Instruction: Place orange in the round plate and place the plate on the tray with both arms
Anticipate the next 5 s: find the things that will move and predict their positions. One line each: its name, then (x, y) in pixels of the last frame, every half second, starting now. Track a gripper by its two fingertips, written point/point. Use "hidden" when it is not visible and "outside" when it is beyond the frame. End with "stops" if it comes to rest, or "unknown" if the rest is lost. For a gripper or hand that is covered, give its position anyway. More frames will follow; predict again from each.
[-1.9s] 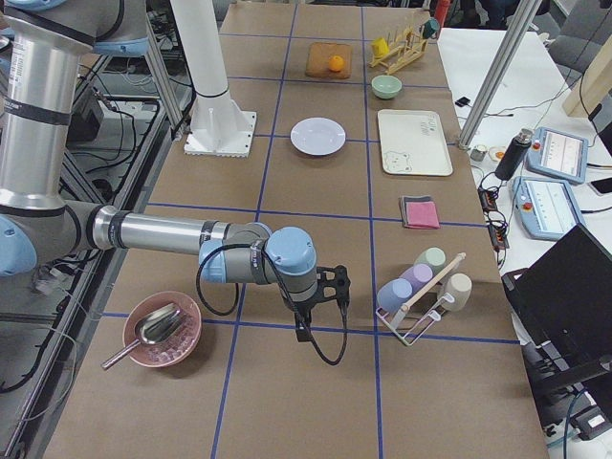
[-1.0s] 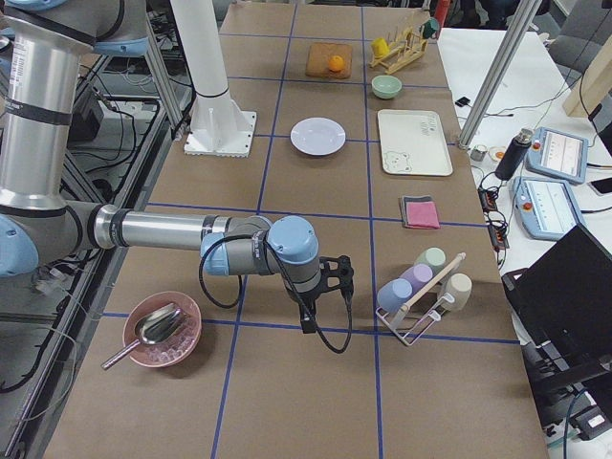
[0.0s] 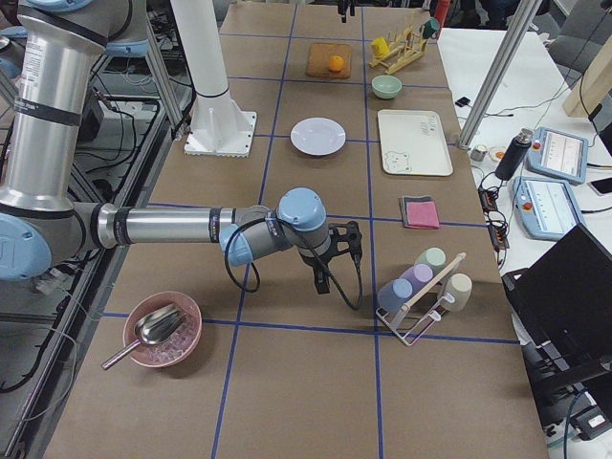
orange: (336, 63) (336, 63) (336, 63) (336, 63) (341, 67) (335, 82) (324, 105) (323, 119) (323, 131) stops
robot's left gripper: (351, 22)/(344, 28) (344, 47)/(338, 54) (341, 57)/(334, 66) (340, 60)/(333, 69) (342, 64)/(336, 70) (342, 79)/(338, 86) (326, 103)/(323, 111) (323, 125)/(321, 136) (325, 127)/(322, 139) (338, 95)/(333, 107) (364, 45)/(355, 56)
robot's right gripper: (324, 255)/(326, 286) (330, 248)/(330, 277) (331, 247)/(330, 277) (331, 247)/(330, 277) (331, 246)/(331, 275) (336, 224)/(335, 252) (338, 202)/(334, 230) (339, 187)/(333, 214) (343, 173)/(335, 199) (343, 159)/(332, 184) (334, 151)/(324, 174)

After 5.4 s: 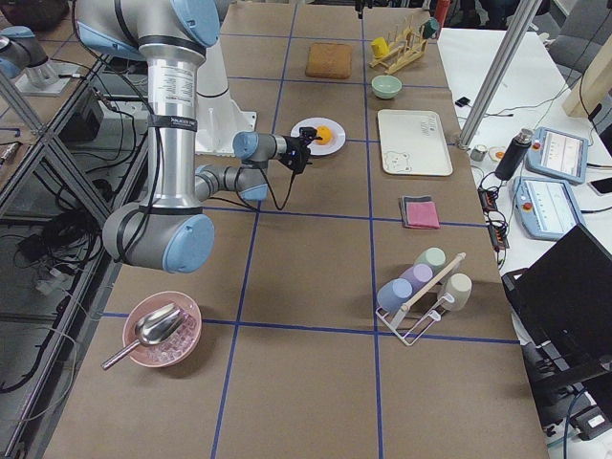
orange: (322, 135) (322, 135) (322, 135) (323, 135) (326, 133) (339, 125) (352, 118) (370, 111) (389, 115) (407, 124) (424, 132)
white round plate: (318, 136) (318, 136) (318, 136) (318, 136) (322, 134) (334, 125) (345, 117) (363, 110) (381, 114) (399, 122) (417, 131)
robot's left gripper: (370, 13)/(361, 23) outside outside outside outside outside outside outside stops
robot's right gripper: (322, 141)/(313, 163) (302, 126)/(294, 147) (298, 131)/(289, 151) (306, 132)/(296, 150) (312, 134)/(304, 149) (315, 138)/(314, 141) (328, 128)/(328, 129) (351, 117)/(351, 117) (381, 126)/(380, 127) (402, 130)/(402, 131) (405, 131)/(404, 132)

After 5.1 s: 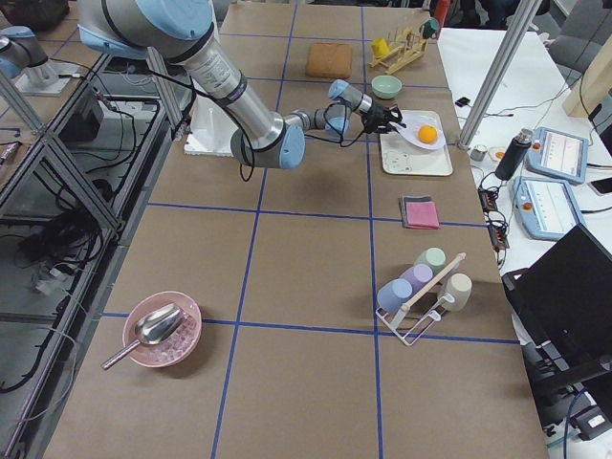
robot's right gripper: (404, 129)/(401, 132) (391, 121)/(378, 139) (391, 136)/(379, 156) (389, 177)/(382, 200) (375, 243)/(375, 270) (337, 297)/(341, 330) (317, 291)/(317, 325) (314, 294)/(312, 328) stops

